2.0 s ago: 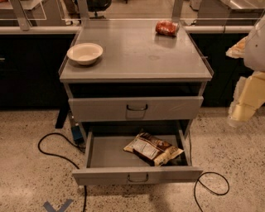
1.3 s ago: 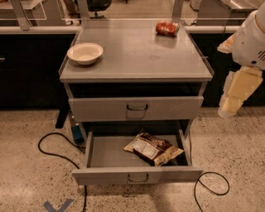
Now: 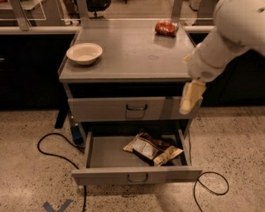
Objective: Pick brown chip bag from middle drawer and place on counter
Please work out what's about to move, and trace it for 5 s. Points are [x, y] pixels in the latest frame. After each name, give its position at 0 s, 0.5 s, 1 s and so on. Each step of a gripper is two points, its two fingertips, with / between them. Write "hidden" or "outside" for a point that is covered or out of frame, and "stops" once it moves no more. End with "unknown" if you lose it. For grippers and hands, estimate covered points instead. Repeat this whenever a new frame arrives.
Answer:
robot gripper: [184, 111]/[183, 60] [163, 129]/[162, 83] [142, 147]/[141, 106] [146, 145]/[146, 103] [158, 136]/[161, 94] [152, 150]/[154, 110] [147, 164]/[147, 125] [141, 171]/[143, 136] [140, 176]/[141, 140] [143, 174]/[145, 139] [147, 172]/[149, 138]

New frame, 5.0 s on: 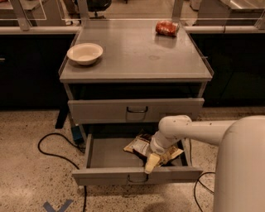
brown chip bag: [153, 149] [153, 149] [153, 149] [153, 149] [153, 149] [153, 149] [153, 149] [152, 149] [153, 150] [155, 147] [161, 136]
robot gripper: [147, 172]/[149, 138] [146, 166]/[151, 132] [148, 164]/[153, 132] [151, 162]/[156, 133] [150, 164]/[155, 136] [150, 164]/[155, 139] [151, 160]/[154, 143] [152, 155]/[154, 149] [153, 153]/[155, 149] [155, 148]/[157, 144] [159, 135]/[161, 131]

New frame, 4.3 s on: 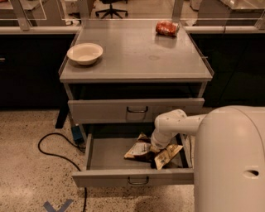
brown chip bag: [153, 151] [159, 140] [165, 129] [171, 116] [174, 96] [172, 92] [167, 64] [161, 25] [163, 6] [163, 28] [161, 43]
robot gripper: [154, 152]/[155, 148] [158, 139]/[160, 135] [162, 127]/[164, 122] [167, 112]/[169, 108] [170, 92]/[171, 88] [167, 88]/[169, 84] [162, 58]/[164, 54] [156, 15]/[158, 12] outside [161, 24]/[163, 21] [160, 37]/[162, 33]

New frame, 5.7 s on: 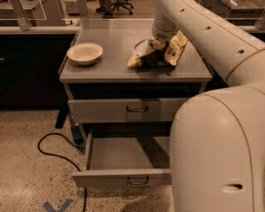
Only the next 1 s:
robot gripper: [159, 49]/[161, 46] [158, 51]/[161, 44] [157, 55]/[161, 41]

